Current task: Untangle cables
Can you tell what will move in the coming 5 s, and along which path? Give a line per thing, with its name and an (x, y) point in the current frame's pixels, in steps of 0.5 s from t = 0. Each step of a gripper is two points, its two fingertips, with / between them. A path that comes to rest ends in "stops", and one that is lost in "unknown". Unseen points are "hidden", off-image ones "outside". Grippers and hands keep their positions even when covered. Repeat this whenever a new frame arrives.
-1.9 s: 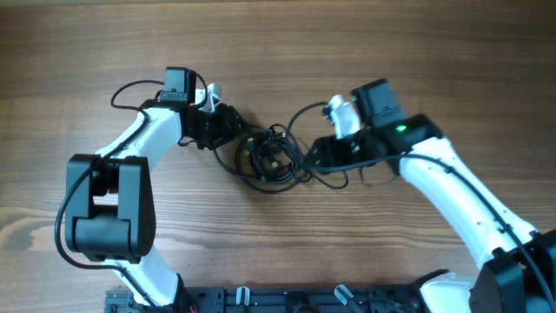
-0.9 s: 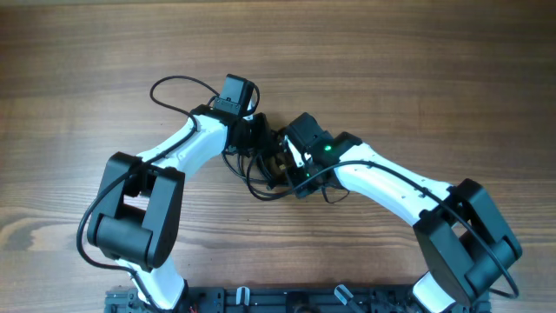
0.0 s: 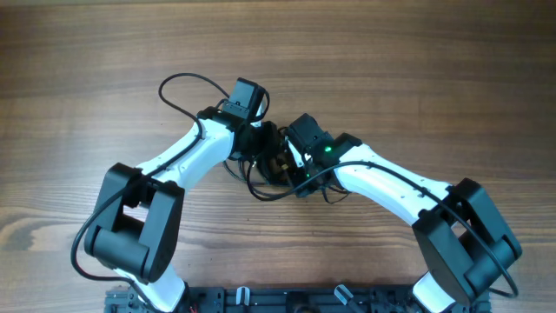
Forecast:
black cable bundle: (268, 158) (268, 157) (268, 157) (268, 156) (268, 156) (271, 152) (278, 158) (280, 160) (281, 155) (284, 148) (283, 143)
single black cable: (267, 162) (267, 162) (267, 162) (267, 162) (267, 162) (270, 158) (285, 166) (287, 169) (287, 165) (287, 160) (286, 155)
robot's left gripper: (260, 149)/(280, 146) (259, 151)/(275, 149) (262, 151)/(274, 149) (262, 150)/(274, 149) (262, 149)/(274, 148) (264, 147)/(275, 146) (267, 148)/(268, 148) (265, 148)/(267, 147) (264, 148)/(267, 147) (264, 148)/(267, 148) (283, 141)/(284, 141)
robot's right gripper: (298, 184)/(303, 181) (292, 184)/(303, 178) (290, 185)/(302, 178) (294, 183)/(302, 178) (302, 174)/(307, 171) (300, 161)/(300, 161) (293, 142)/(293, 142) (288, 184)/(302, 177) (295, 189)/(310, 178) (294, 170)/(295, 169) (327, 137)/(327, 137)

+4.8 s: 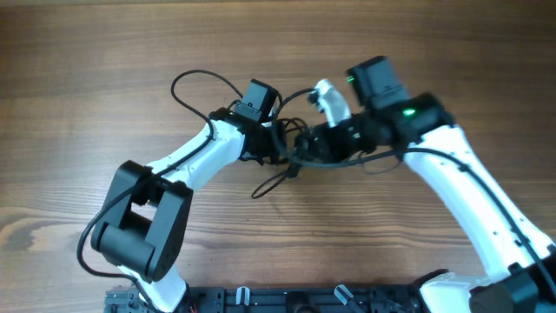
black cable bundle: (285, 144) (281, 141) (233, 139) (224, 143) (244, 148) (245, 150) (244, 151) (243, 153) (241, 158) (242, 162) (241, 170)
single black cable: (287, 156) (285, 153) (270, 154) (269, 158) (277, 163) (281, 168) (285, 172) (284, 172) (283, 174) stops
robot's left gripper: (276, 145)/(279, 145) (276, 143)/(277, 143) (184, 147)/(185, 147) (194, 144)/(196, 143) (207, 145)/(227, 133) (214, 142)/(232, 133) (206, 142)/(225, 132) (189, 147)/(207, 135) (191, 145)/(205, 136) (192, 144)/(204, 136) (205, 140)/(223, 128)
robot's right gripper: (304, 148)/(304, 148) (332, 147)/(332, 146) (341, 154)/(342, 154) (354, 140)/(354, 140) (349, 135)/(350, 135) (318, 140)/(337, 138) (251, 136)/(269, 137) (238, 138)/(239, 138) (239, 141)/(240, 141) stops

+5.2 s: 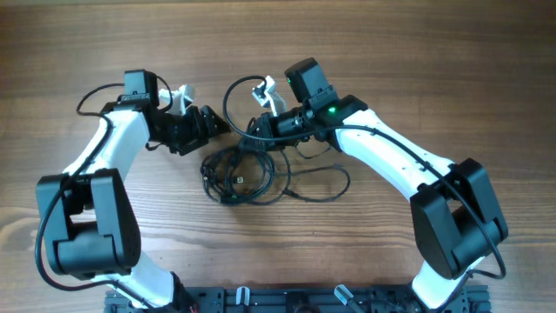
black cable bundle: (239, 175) (239, 177) (245, 177) (248, 177) (248, 177) (249, 177) (247, 173) (237, 163) (225, 152) (217, 142) (218, 141)
single black cable: (280, 178) (279, 178) (283, 182) (285, 182) (284, 181) (284, 181) (281, 176) (323, 158) (375, 138) (417, 128) (419, 162)
robot's left gripper: (210, 140)/(229, 128) (215, 150)/(242, 143) (216, 148)/(242, 144) (226, 149)/(252, 151) (223, 147)/(242, 148) (224, 156)/(247, 160) (222, 157)/(242, 160) (189, 156)/(197, 154) (184, 157)/(191, 155) (182, 157)/(189, 155) (187, 154)/(194, 152)
robot's right gripper: (241, 145)/(241, 145) (246, 144)/(247, 144) (260, 144)/(260, 144) (266, 141)/(266, 141) (262, 144)/(262, 144) (262, 145)/(262, 144) (262, 145)/(262, 145) (288, 107)/(288, 106) (417, 98)/(418, 98) outside (486, 131)/(486, 131)

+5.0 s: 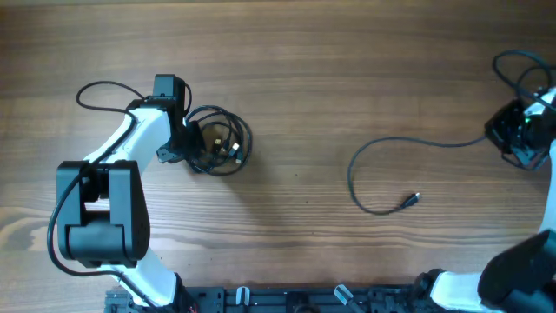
black cable bundle: (218, 141) (219, 140) (229, 137) (235, 136) (243, 137) (252, 140) (259, 143) (259, 147) (259, 149) (258, 146) (263, 147)
single black cable: (419, 162) (419, 128) (511, 101) (511, 125) stops
robot's left gripper: (187, 154)/(194, 152) (189, 153)/(195, 151) (195, 150)/(202, 148) (206, 147)/(213, 146) (206, 146)/(214, 144) (213, 144)/(216, 143) (247, 145)/(250, 144) (229, 147)/(258, 142) (220, 146)/(229, 144) (226, 145)/(226, 145) (235, 144)/(236, 144)
robot's right gripper: (486, 131)/(486, 131) (480, 88)/(481, 89) outside outside (520, 42)/(554, 68) (467, 67)/(492, 90) (354, 126)/(385, 139) (282, 142)/(310, 142) (253, 150)/(283, 148) (240, 147)/(261, 145) (239, 166)/(260, 161)

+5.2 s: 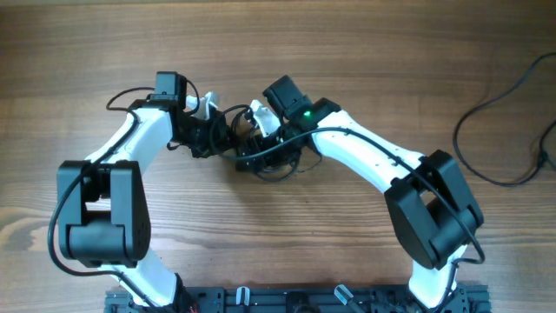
black cable bundle: (265, 148) (264, 147) (264, 141) (264, 135) (263, 132) (266, 130) (271, 123) (272, 120) (272, 126) (271, 137) (264, 147)
robot's left gripper: (241, 143)/(242, 142) (246, 138)/(246, 137) (245, 137)/(249, 133) (230, 140)/(243, 127) (218, 144)/(236, 128) (225, 144)/(247, 125) (250, 145)/(261, 131) (254, 153)/(269, 137) (248, 153)/(268, 137) (229, 150)/(248, 129) (241, 138)/(241, 138)
robot's right gripper: (237, 169)/(259, 163) (234, 164)/(253, 155) (241, 152)/(241, 152) (248, 144)/(248, 144) (249, 125)/(250, 126) (268, 124)/(268, 124) (267, 111)/(268, 111) (268, 112)/(268, 112) (262, 127)/(262, 128) (255, 147)/(256, 147) (236, 155)/(241, 154)

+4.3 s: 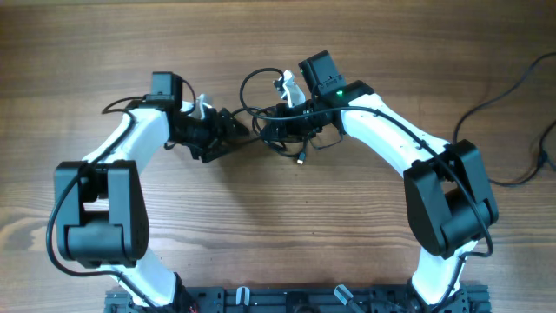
black cable bundle: (274, 133) (267, 143) (260, 153) (253, 163) (252, 163) (249, 163) (247, 163) (248, 163) (248, 163) (242, 170) (240, 171)
robot's left gripper: (232, 149)/(249, 132) (239, 141)/(244, 136) (241, 139)/(241, 139) (243, 144)/(243, 144) (246, 143)/(246, 143) (237, 145)/(237, 144) (205, 163)/(228, 142) (246, 161)/(263, 153) (251, 156)/(252, 155) (248, 153)/(249, 152) (250, 152)/(251, 151)
robot's right gripper: (262, 135)/(263, 135) (242, 160)/(242, 160) (236, 151)/(247, 148) (249, 170)/(255, 162) (264, 170)/(268, 158) (270, 172)/(275, 162) (265, 174)/(271, 162) (278, 174)/(286, 162) (267, 180)/(271, 168) (257, 177)/(258, 165) (250, 184)/(250, 176)

